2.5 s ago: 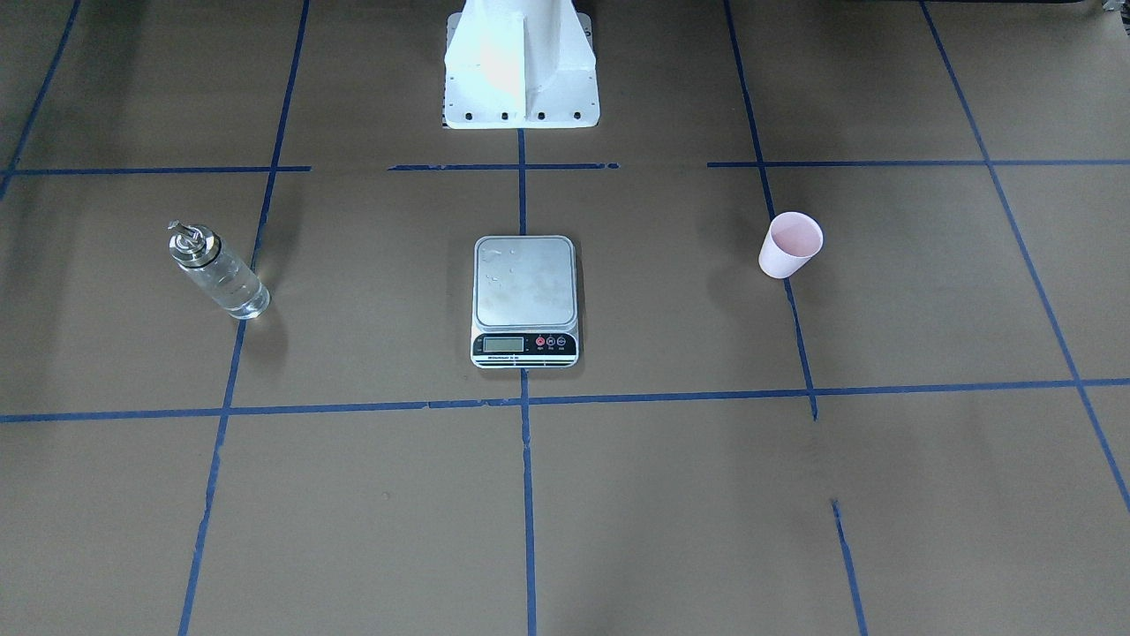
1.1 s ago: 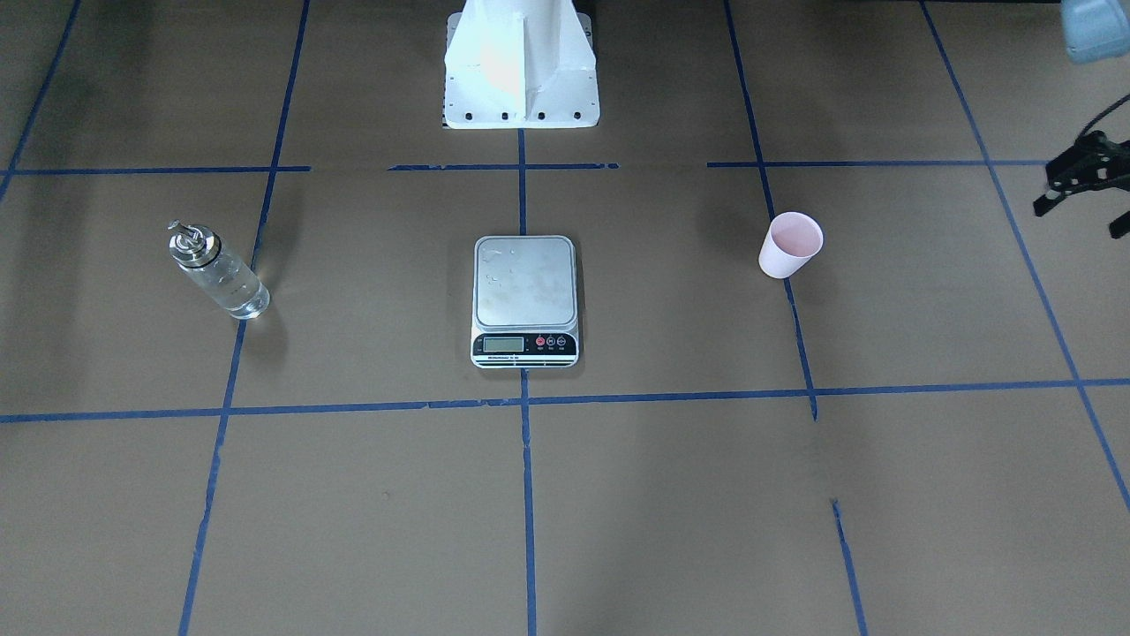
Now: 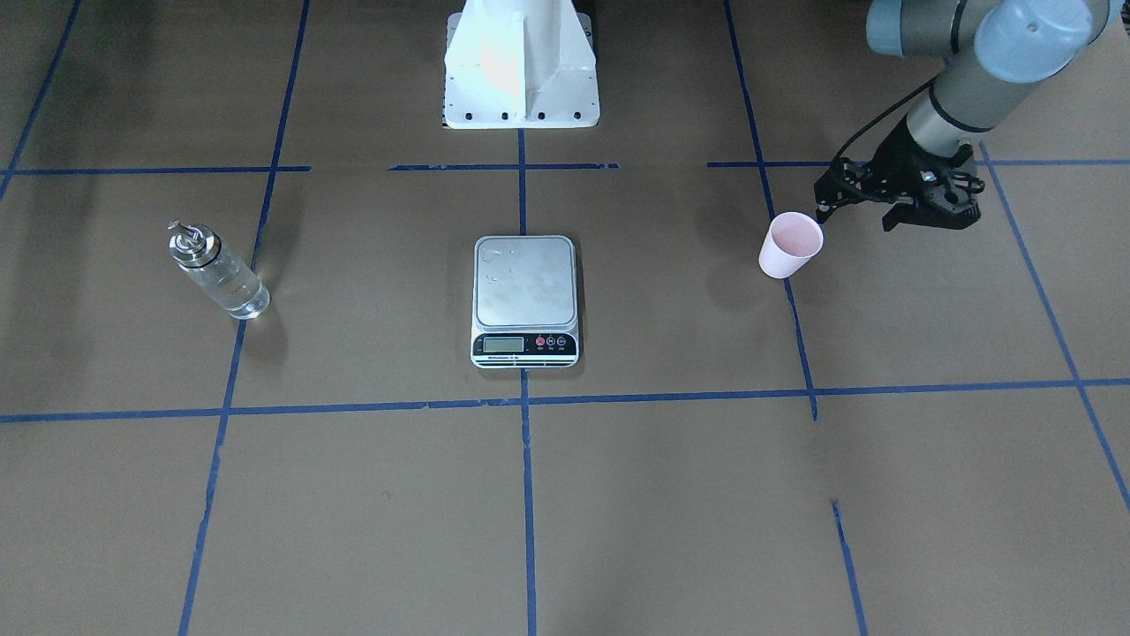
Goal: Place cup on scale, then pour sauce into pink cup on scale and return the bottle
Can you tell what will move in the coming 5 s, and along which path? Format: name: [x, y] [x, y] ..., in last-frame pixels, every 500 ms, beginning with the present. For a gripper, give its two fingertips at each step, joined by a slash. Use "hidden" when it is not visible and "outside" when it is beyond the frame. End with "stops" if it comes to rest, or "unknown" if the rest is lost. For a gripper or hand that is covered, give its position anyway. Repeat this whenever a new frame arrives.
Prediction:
pink cup: [789, 246] [789, 246] [789, 246] [784, 243] [709, 251] [609, 266] [550, 275] [537, 277] [525, 279] stops
robot's left gripper: [881, 226]/[820, 218] [861, 247]/[805, 243] [839, 248]/[794, 244] [816, 246]/[805, 245] [743, 236]/[741, 236] [614, 247]/[611, 247] [571, 269]/[569, 269] [557, 270]/[555, 270] [551, 266]/[549, 266] [561, 258]/[534, 260] [591, 228]/[548, 226]

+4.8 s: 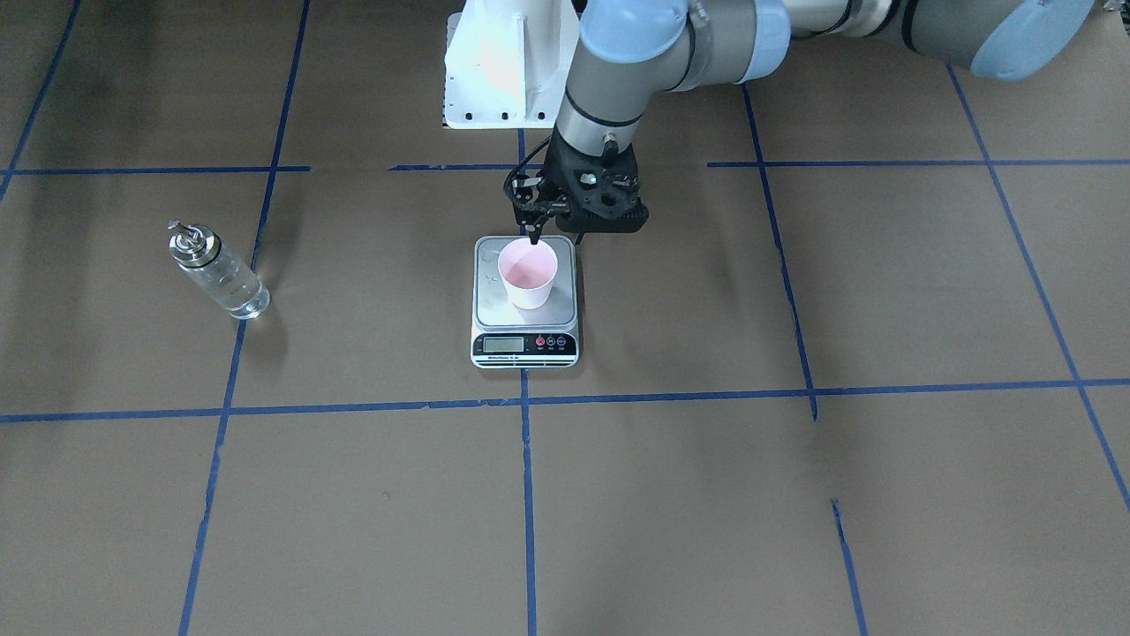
robot's left gripper: [570, 238]/[536, 238] [610, 220]/[566, 218] [612, 220]/[568, 217] [615, 222]/[570, 219] [622, 225]/[575, 223] [626, 226]/[576, 223] [638, 217]/[588, 213] [645, 217]/[596, 214] [748, 234]/[698, 230] [848, 246]/[797, 242] [867, 245]/[815, 241]
robot's right gripper: outside [23, 234]/outside [164, 212]/[106, 237] [231, 198]/[175, 221] [252, 220]/[191, 237] [253, 241]/[187, 249] [254, 249]/[188, 253] [262, 266]/[196, 268] [266, 269]/[200, 270] [268, 272]/[202, 273] [273, 274]/[208, 276]

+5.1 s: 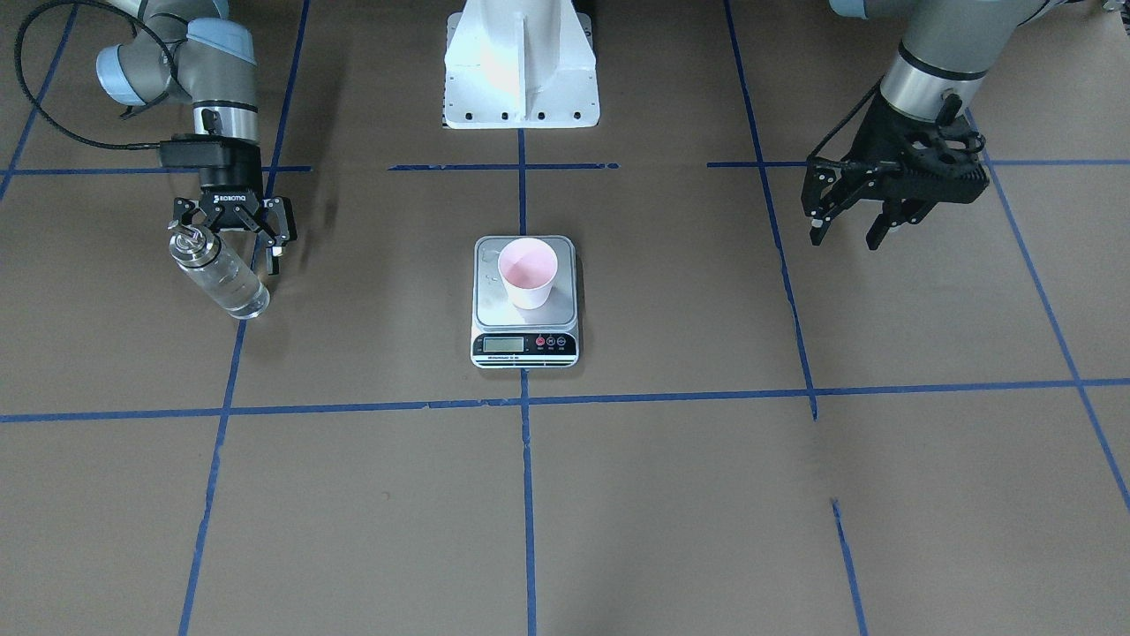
clear glass bottle with metal spout: [222, 274] [222, 274] [223, 274] [225, 273] [228, 272] [261, 267] [318, 253] [375, 238] [384, 249] [392, 256] [399, 256]
robot's right gripper: [272, 275]/[208, 277] [266, 287]/[203, 287] [261, 297]/[198, 296] [254, 304]/[209, 303] [252, 305]/[206, 305] [289, 304]/[238, 304] [362, 283]/[311, 282] [400, 270]/[349, 269] [393, 283]/[345, 279] [400, 287]/[357, 276] [399, 287]/[360, 275]

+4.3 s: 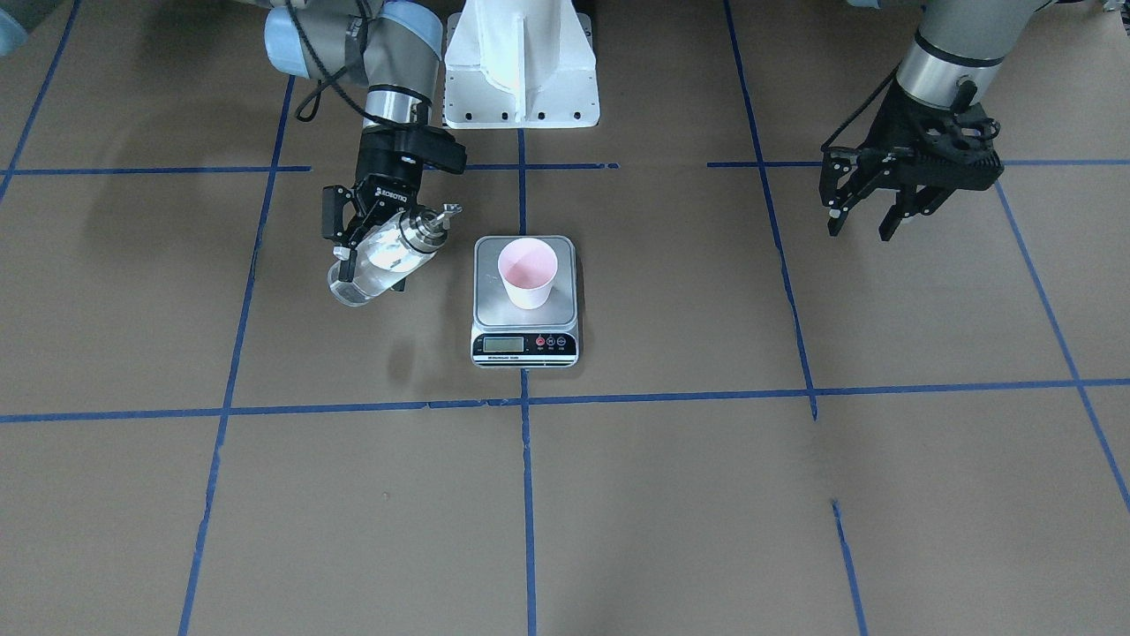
robot's left gripper: [880, 236]/[833, 231] [879, 236]/[832, 231] [882, 235]/[832, 230] [909, 233]/[856, 224] [939, 235]/[884, 226] [943, 235]/[887, 226] [942, 234]/[885, 224] [936, 231]/[880, 220] stops
robot's right gripper: [394, 289]/[349, 282] [401, 287]/[361, 275] [397, 288]/[362, 277] [390, 292]/[362, 281] [390, 289]/[368, 277] [387, 290]/[370, 277] [380, 294]/[367, 281] [376, 295]/[367, 281] stops

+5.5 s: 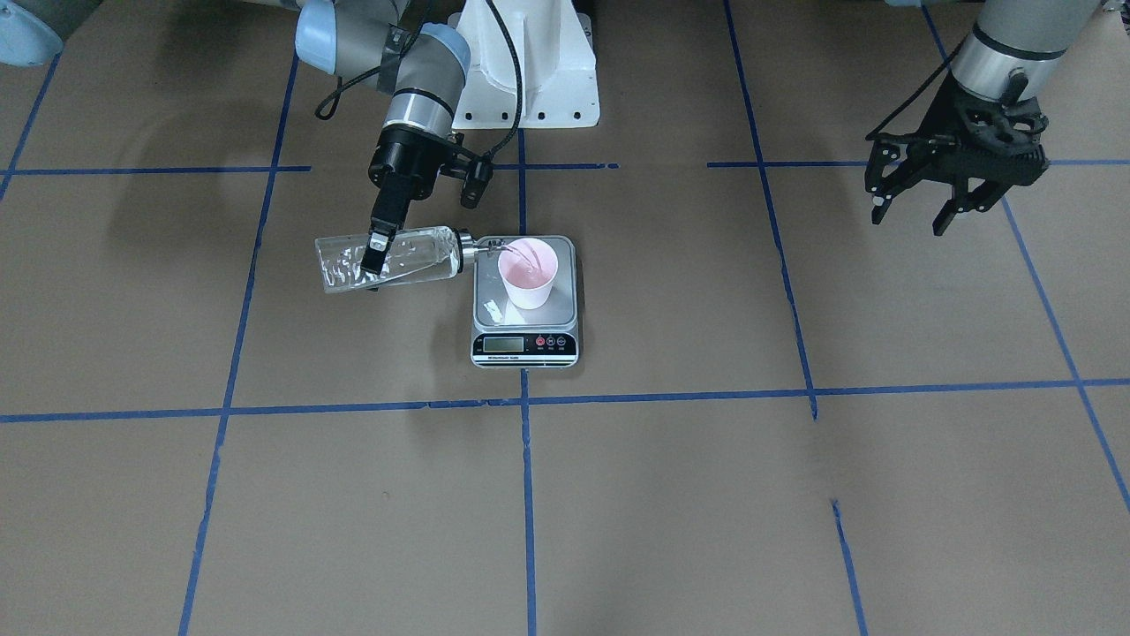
clear glass bottle with metal spout: [399, 258] [394, 257] [389, 255] [386, 253] [385, 252] [357, 257] [309, 267] [261, 278] [238, 284] stops
robot's right gripper: [369, 288]/[371, 273] [364, 282]/[361, 266] [369, 286]/[349, 271] [387, 286]/[349, 272] [411, 286]/[361, 279] [376, 296]/[328, 291] [291, 305]/[247, 302] [272, 312]/[228, 308] [271, 315]/[227, 311] stops

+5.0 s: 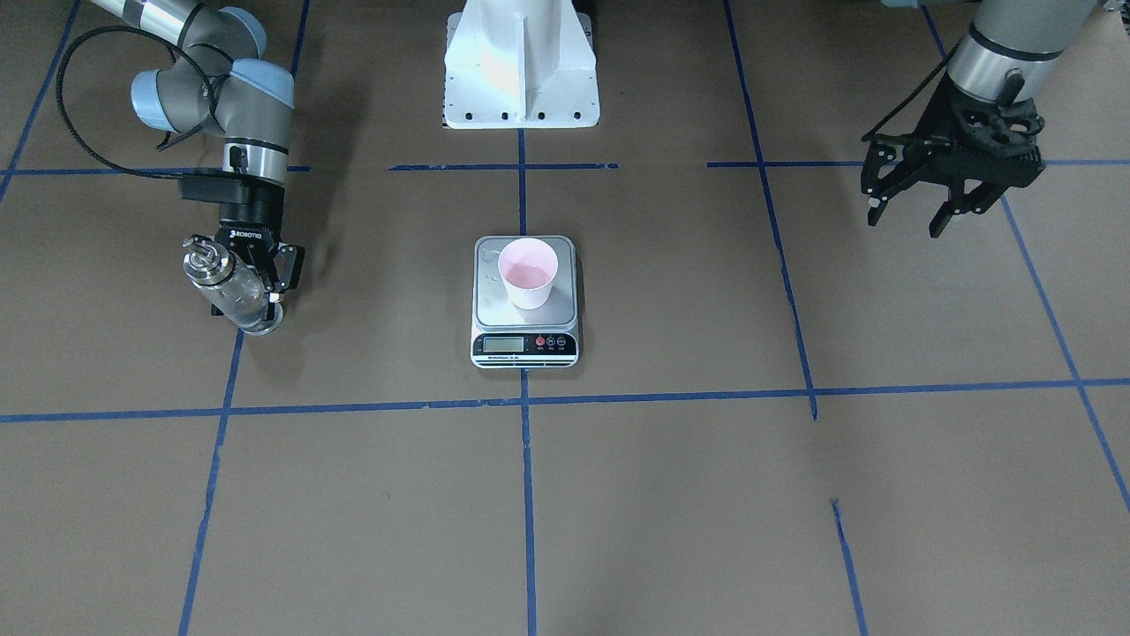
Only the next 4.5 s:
robot's left gripper: [929, 232]/[872, 221] [929, 232]/[872, 221] [931, 232]/[873, 221] [931, 232]/[873, 221] [931, 233]/[874, 222] [929, 233]/[871, 222] [913, 230]/[856, 219] [904, 231]/[848, 221] [908, 236]/[852, 224] [1036, 261]/[972, 246]
robot's right gripper: [265, 320]/[221, 316] [273, 319]/[222, 314] [283, 309]/[220, 303] [292, 285]/[229, 282] [263, 258]/[199, 257] [211, 242]/[147, 246] [169, 255]/[101, 259] [90, 269]/[15, 277] outside outside

